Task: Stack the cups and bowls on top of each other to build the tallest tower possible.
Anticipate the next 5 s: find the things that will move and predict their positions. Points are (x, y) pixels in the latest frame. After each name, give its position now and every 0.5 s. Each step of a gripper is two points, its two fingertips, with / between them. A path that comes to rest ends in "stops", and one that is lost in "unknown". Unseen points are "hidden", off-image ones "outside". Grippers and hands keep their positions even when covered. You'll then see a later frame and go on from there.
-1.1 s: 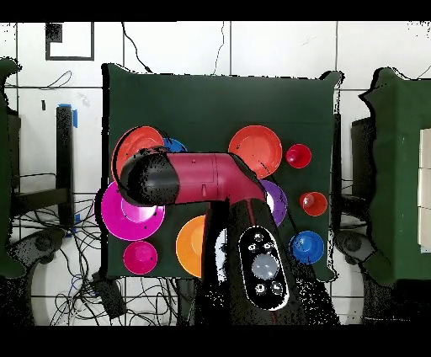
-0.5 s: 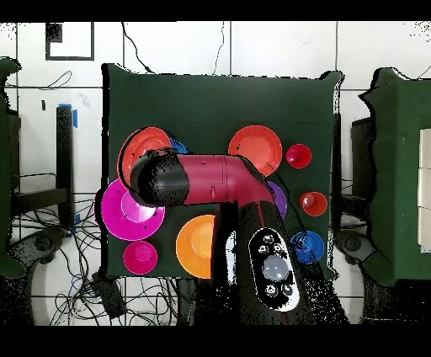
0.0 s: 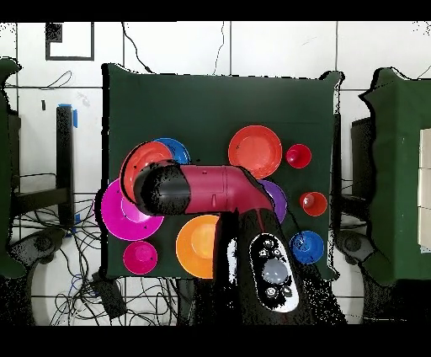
red bowl: (152, 170) (152, 180) (150, 185) (144, 193) (135, 200) (128, 205) (131, 206) (135, 207) stops
gripper: (176, 170)/(176, 170) (175, 179)/(175, 179) (174, 184)/(174, 184) (169, 191)/(169, 191) (158, 199)/(158, 199) (150, 205)/(150, 205) (150, 208)/(150, 208) (143, 209)/(156, 212) (143, 212)/(156, 215) (139, 214)/(152, 217) (135, 199)/(148, 202)

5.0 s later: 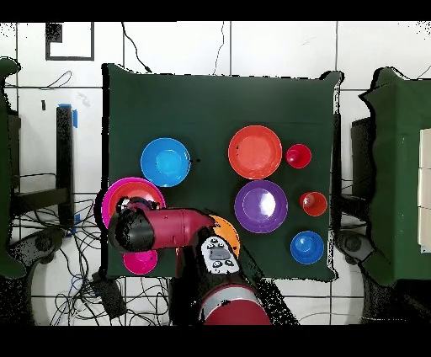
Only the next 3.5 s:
gripper: (135, 199)/(148, 202) (140, 181)/(154, 184) (148, 170)/(162, 173) (160, 156)/(174, 160) (170, 145)/(184, 149) (179, 137)/(194, 142) (190, 128)/(205, 133) (198, 112)/(214, 118)

